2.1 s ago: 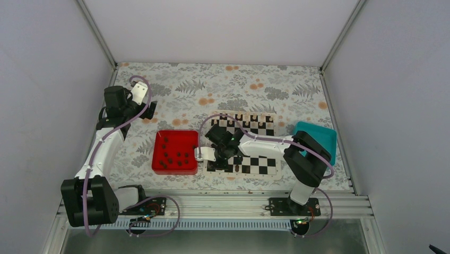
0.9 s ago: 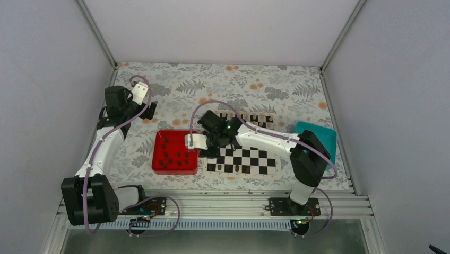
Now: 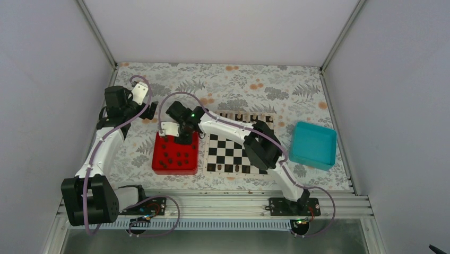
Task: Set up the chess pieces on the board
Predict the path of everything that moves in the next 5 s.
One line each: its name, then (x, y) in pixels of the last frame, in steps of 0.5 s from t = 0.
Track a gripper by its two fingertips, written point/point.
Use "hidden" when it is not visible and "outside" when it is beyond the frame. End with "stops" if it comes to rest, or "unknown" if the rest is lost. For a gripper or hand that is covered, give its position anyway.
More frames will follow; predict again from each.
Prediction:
robot's left gripper: (136, 92)/(157, 102) (136, 92)/(157, 102) (137, 91)/(157, 102) (137, 91)/(157, 102) (138, 92)/(158, 103) (155, 91)/(167, 112) (190, 122)/(191, 136) (191, 140)/(191, 147) (192, 141)/(193, 149) (196, 142)/(196, 150) (197, 145)/(197, 151)
robot's right gripper: (178, 142)/(178, 135) (184, 139)/(184, 131) (191, 151)/(190, 143) (194, 151)/(193, 144) (187, 149)/(185, 137) (231, 115)/(239, 95) (256, 108)/(270, 93) (259, 109)/(273, 95) stops

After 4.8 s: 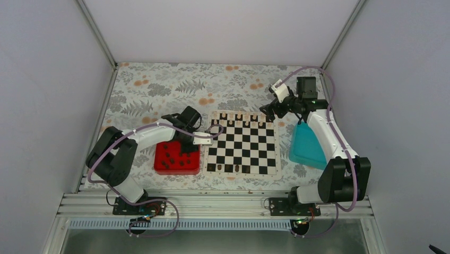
robot's left gripper: (197, 144)/(197, 151) (197, 147)/(198, 149) (196, 136)/(196, 138) (212, 146)/(211, 148) (215, 154)/(215, 155) (215, 157)/(214, 159) (214, 158)/(214, 160) (214, 157)/(213, 161) (203, 137)/(203, 143) (187, 152)/(187, 157) (189, 152)/(189, 157)

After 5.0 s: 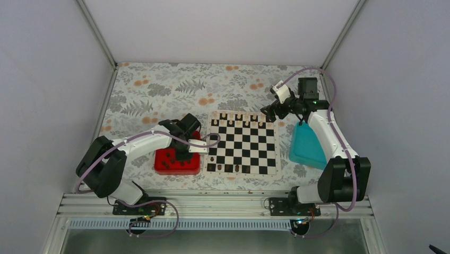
robot's left gripper: (189, 152)/(189, 157) (189, 151)/(189, 155) (189, 152)/(189, 156) (189, 154)/(189, 155) (198, 131)/(198, 133) (215, 144)/(215, 145) (221, 152)/(221, 154) (222, 156)/(222, 157) (222, 157)/(222, 159) stops

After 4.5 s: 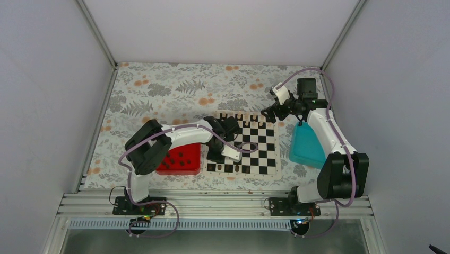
robot's left gripper: (221, 159)/(221, 160) (221, 158)/(220, 161) (218, 151)/(217, 155) (188, 143)/(188, 147) (182, 150)/(183, 154) (181, 150)/(181, 154) (181, 152)/(181, 155) (182, 147)/(182, 149) (216, 135)/(216, 137) (230, 152)/(229, 154) (230, 159)/(230, 161)

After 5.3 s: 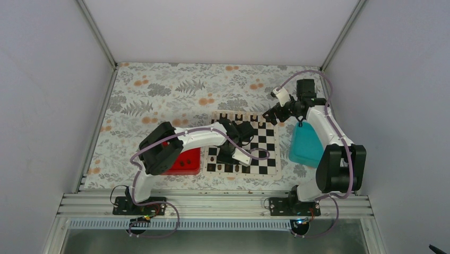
robot's left gripper: (229, 160)/(229, 162) (230, 160)/(229, 163) (229, 158)/(228, 162) (223, 142)/(222, 147) (175, 131)/(175, 136) (169, 137)/(170, 141) stops

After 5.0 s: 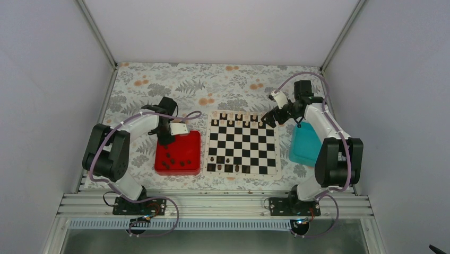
robot's left gripper: (169, 138)/(170, 141) (170, 138)/(171, 140) (212, 118)/(212, 121) (263, 135)/(262, 137) (274, 158)/(273, 160) (272, 161)/(271, 162) (272, 161)/(271, 162) (274, 165)/(273, 166) (273, 167)/(272, 168) stops
robot's right gripper: (262, 120)/(276, 110) (262, 120)/(276, 110) (281, 109)/(298, 101) (297, 112)/(315, 105) stops

